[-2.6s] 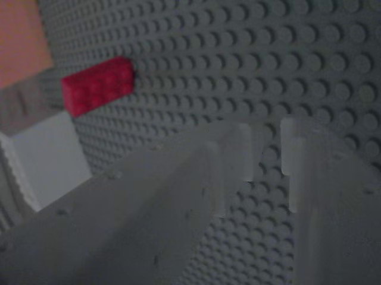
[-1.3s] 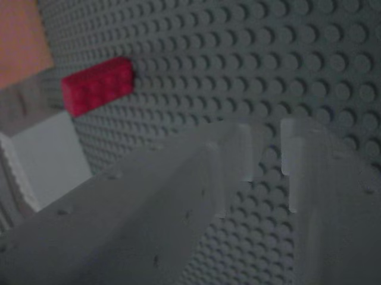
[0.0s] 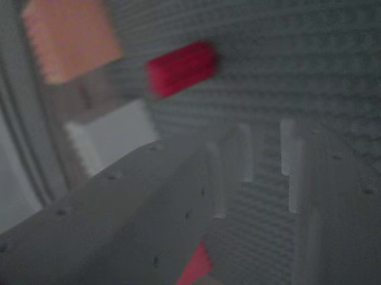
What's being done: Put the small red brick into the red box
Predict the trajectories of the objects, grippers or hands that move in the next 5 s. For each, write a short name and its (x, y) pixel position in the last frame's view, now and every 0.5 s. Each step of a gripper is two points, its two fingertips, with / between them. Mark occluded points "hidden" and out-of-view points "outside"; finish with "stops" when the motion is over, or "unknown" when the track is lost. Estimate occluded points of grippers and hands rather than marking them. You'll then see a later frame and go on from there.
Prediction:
small red brick: (182, 69) (237, 80) (292, 91) hidden hidden hidden hidden hidden (239, 128) (231, 150) (207, 131)
gripper: (255, 152)/(282, 147) (224, 149)/(282, 147) (194, 145)/(282, 146) (214, 148)/(282, 146) (235, 150)/(282, 147) (255, 152)/(282, 147) (215, 149)/(282, 147) (176, 145)/(282, 146) (146, 143)/(282, 145) (137, 143)/(282, 145) (139, 142)/(282, 145)

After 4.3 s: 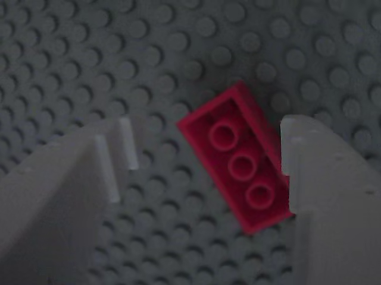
small red brick: (240, 158) (216, 138) (223, 120) (234, 113) (234, 113) (234, 113) hidden hidden hidden hidden hidden
gripper: (136, 143)/(282, 145) (138, 143)/(282, 145) (172, 144)/(283, 146) (194, 145)/(283, 146) (194, 145)/(283, 146) (194, 145)/(283, 146) (221, 148)/(283, 146) (245, 151)/(282, 146) (255, 152)/(282, 147) stops

